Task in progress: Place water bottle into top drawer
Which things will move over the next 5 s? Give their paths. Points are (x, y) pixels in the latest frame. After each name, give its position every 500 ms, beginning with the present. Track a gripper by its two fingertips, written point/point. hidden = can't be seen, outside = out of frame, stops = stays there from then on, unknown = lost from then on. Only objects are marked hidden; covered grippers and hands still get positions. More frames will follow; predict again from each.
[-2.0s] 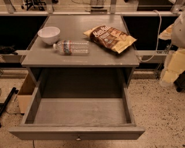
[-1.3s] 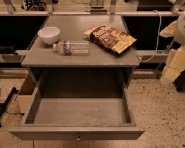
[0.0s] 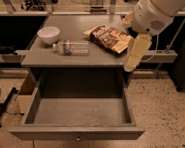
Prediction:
robot gripper: (128, 70)/(120, 25) (128, 68)/(120, 25) (121, 60)/(113, 22) (115, 54)/(108, 19) (112, 53)/(106, 18) (106, 49)/(100, 17) (98, 45)/(93, 16) (90, 46)/(84, 19) (81, 47)/(75, 22) (85, 47)/(80, 23) (89, 47)/(85, 24)

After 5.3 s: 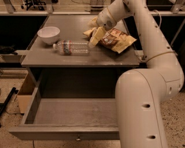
robot gripper: (91, 47)/(88, 25) (82, 46)/(77, 23) (79, 49)/(75, 25) (81, 52)/(77, 29) (81, 55)/(77, 32) (79, 55)/(75, 33) (75, 54)/(71, 33) (79, 56)/(75, 34) (79, 56)/(75, 37) (78, 55)/(74, 40) (75, 52)/(73, 44)

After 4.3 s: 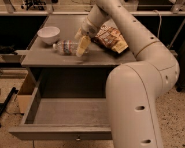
clear plastic water bottle: (72, 48) (71, 48) (71, 49) (71, 49) (76, 48) (85, 50) (98, 58) (114, 69) (117, 78) (110, 84) (98, 92)
robot gripper: (78, 55)/(74, 39) (76, 53)/(74, 43) (75, 52)/(73, 44) (76, 52)/(74, 44) (81, 52)/(79, 43) (90, 54)/(88, 45) (102, 63)/(101, 52) (118, 76)/(116, 64) (121, 85)/(119, 73) (115, 91)/(113, 79) (102, 99)/(101, 87)

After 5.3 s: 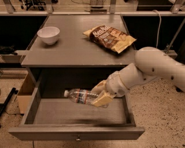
clear plastic water bottle: (88, 98) (81, 98) (82, 98) (83, 96) (83, 95) (83, 96) (84, 97) (85, 99) (84, 102) stops
robot gripper: (92, 104)/(90, 93) (86, 104)/(84, 93) (86, 104)/(85, 93) (86, 101)/(85, 91) (86, 101)/(85, 91) (86, 101)/(86, 92) (87, 103)/(87, 94) (88, 105)/(87, 96) (87, 106)/(86, 98) stops

